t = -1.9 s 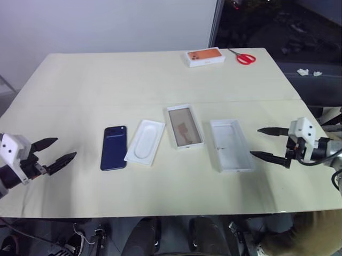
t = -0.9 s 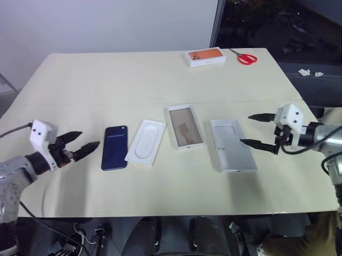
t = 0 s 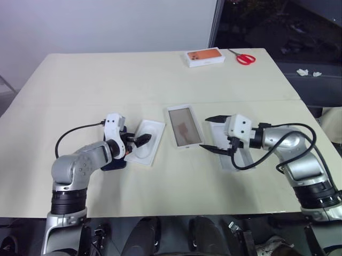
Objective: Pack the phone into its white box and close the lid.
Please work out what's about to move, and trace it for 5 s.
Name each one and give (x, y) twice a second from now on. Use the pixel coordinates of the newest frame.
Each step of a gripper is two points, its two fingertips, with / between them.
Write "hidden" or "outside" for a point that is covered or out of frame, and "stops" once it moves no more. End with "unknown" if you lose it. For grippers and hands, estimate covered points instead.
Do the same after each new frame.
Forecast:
white insert tray: (145, 142) (145, 142) (150, 143) (151, 144) (145, 136) (142, 125) (146, 120) (155, 118) (165, 127) (168, 132) (167, 132)
white box base with brown interior: (185, 127) (185, 127) (185, 127) (185, 127) (185, 127) (182, 128) (175, 132) (172, 134) stops
left gripper: (143, 139)/(152, 135) (144, 141)/(151, 138) (142, 143)/(146, 141) (142, 144)/(145, 142) (136, 136)/(138, 135) (133, 127)/(135, 125) (136, 122)/(139, 120) (145, 121)/(147, 118) (155, 127)/(158, 125) (150, 127)/(158, 125) (128, 118)/(146, 121)
right gripper: (205, 119)/(199, 145) (205, 119)/(199, 144) (203, 117)/(197, 143) (203, 118)/(197, 143) (193, 126)/(190, 150) (183, 137)/(181, 153) (174, 146)/(173, 154) (172, 141)/(169, 162) (194, 126)/(190, 146) (197, 118)/(193, 135) (183, 115)/(180, 125)

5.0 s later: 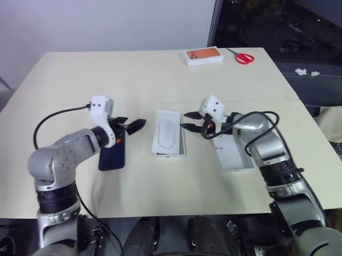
dark blue phone: (114, 148) (114, 148) (114, 148) (114, 148) (114, 148) (114, 148) (114, 148) (117, 147) (119, 146) (119, 148) (121, 149)
left gripper: (128, 118)/(146, 121) (112, 115)/(130, 123) (114, 114)/(133, 122) (116, 113)/(134, 122) (113, 119)/(128, 126) (104, 134)/(113, 137) (96, 150)/(98, 148) (106, 147)/(110, 144) (115, 146)/(123, 142) (114, 151)/(121, 148) (118, 155)/(124, 152)
right gripper: (183, 115)/(180, 125) (167, 135)/(166, 137) (173, 141)/(173, 144) (167, 136)/(166, 139) (159, 136)/(158, 139) (145, 140)/(144, 144) (131, 145)/(130, 149) (129, 149)/(128, 154) (130, 148)/(129, 154) (131, 148)/(130, 154) (132, 147)/(131, 153)

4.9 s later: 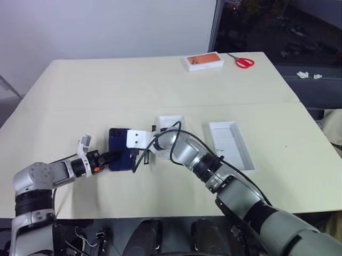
dark blue phone: (121, 149) (122, 149) (115, 146) (120, 141) (123, 138) (124, 138) (124, 138) (123, 137) (122, 132) (129, 129) (140, 130)
white insert tray: (170, 133) (170, 133) (170, 133) (164, 135) (160, 136) (161, 136) (163, 135) (159, 134) (154, 133) stops
white box base with brown interior: (170, 134) (170, 134) (170, 134) (164, 137) (160, 138) (161, 137) (163, 136) (159, 135) (154, 134) stops
left gripper: (118, 155)/(124, 151) (120, 156)/(124, 153) (116, 151)/(119, 149) (121, 148)/(124, 145) (124, 145)/(128, 143) (125, 145)/(129, 142) (125, 145)/(128, 142) (124, 144)/(127, 141) (123, 139)/(126, 136) (129, 136)/(133, 133) (140, 137)/(143, 135)
right gripper: (132, 148)/(131, 154) (132, 145)/(131, 152) (146, 123)/(142, 138) (159, 138)/(158, 153) (166, 148)/(167, 163) (164, 151)/(165, 163) (161, 151)/(161, 160) (155, 149)/(154, 158) (150, 146)/(148, 156) (159, 135)/(156, 154) (174, 125)/(168, 146)

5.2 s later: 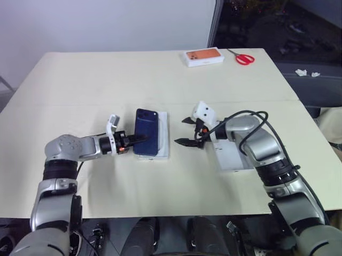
dark blue phone: (146, 132) (152, 133) (153, 135) (153, 135) (153, 135) (152, 136) (151, 136) (150, 137) (150, 137) (159, 136) (182, 139)
white insert tray: (153, 134) (153, 134) (153, 135) (153, 135) (153, 135) (152, 136) (151, 136) (150, 137) (150, 137) (159, 136) (182, 139)
white box base with brown interior: (153, 135) (153, 136) (153, 137) (153, 137) (153, 137) (152, 137) (151, 137) (150, 138) (150, 138) (159, 137) (182, 140)
white box lid with blue phone picture: (232, 146) (232, 146) (232, 146) (232, 146) (232, 146) (232, 146) (232, 146) (232, 146) (232, 146) (232, 146) (242, 149)
left gripper: (145, 139)/(148, 137) (143, 135)/(154, 129) (138, 135)/(144, 131) (125, 125)/(130, 121) (117, 120)/(128, 120) (119, 119)/(131, 120) (120, 119)/(132, 121) (118, 122)/(130, 124) (122, 138)/(125, 138) (144, 135)/(145, 136) (167, 137)/(169, 138)
right gripper: (181, 121)/(174, 141) (182, 121)/(174, 140) (180, 119)/(172, 139) (175, 114)/(167, 133) (159, 115)/(161, 132) (156, 117)/(156, 136) (156, 122)/(157, 139) (162, 130)/(161, 132) (174, 131)/(173, 133) (174, 139)/(173, 140) (198, 140)/(197, 142)

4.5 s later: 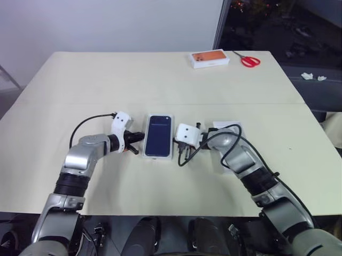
dark blue phone: (159, 136) (182, 139) (206, 141) (201, 140) (197, 139) stops
white insert tray: (159, 136) (182, 139) (206, 141) (201, 140) (197, 139) stops
white box base with brown interior: (159, 137) (182, 140) (206, 142) (201, 141) (197, 140) stops
white box lid with blue phone picture: (232, 146) (242, 149) (253, 153) (253, 150) (250, 148) (250, 148) (248, 145) (227, 126) (171, 96) (167, 111) (164, 125)
left gripper: (144, 135)/(145, 136) (167, 137)/(169, 138) (190, 138)/(192, 139) (178, 139)/(181, 140) (146, 122)/(157, 133) (135, 119)/(147, 135) (135, 125)/(145, 145) (134, 122)/(145, 140) (133, 117)/(144, 131) (141, 123)/(147, 131) (149, 130)/(151, 131)
right gripper: (174, 139)/(173, 140) (198, 140)/(197, 142) (222, 141)/(221, 143) (222, 141)/(221, 143) (231, 124)/(218, 142) (242, 145)/(225, 155) (237, 147)/(228, 151) (217, 132)/(214, 134) (169, 101)/(165, 98) (169, 121)/(163, 115) (170, 140)/(161, 133)

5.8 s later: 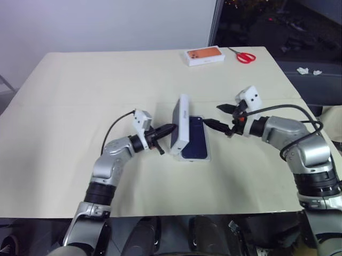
white box base with brown interior: (194, 139) (194, 139) (194, 139) (195, 139) (198, 139) (199, 139) (199, 139) (200, 139) stops
white box lid with blue phone picture: (180, 125) (185, 131) (185, 132) (187, 132) (195, 134) (197, 135) (198, 135) (199, 136) (200, 137) stops
left gripper: (175, 125)/(177, 126) (180, 125)/(182, 126) (169, 127)/(171, 129) (170, 131)/(172, 133) (179, 136)/(181, 138) (179, 138)/(181, 139) (180, 137)/(182, 139) (181, 137)/(183, 139) (183, 137)/(184, 139) (184, 135)/(185, 137) (184, 133)/(186, 134)
right gripper: (216, 107)/(203, 121) (220, 110)/(209, 125) (210, 117)/(206, 123) (206, 120)/(205, 122) (210, 127)/(209, 129) (214, 129)/(212, 131) (216, 132)/(214, 133) (217, 134)/(216, 136) (219, 137)/(217, 139) (218, 132)/(217, 134) (218, 129)/(217, 131)

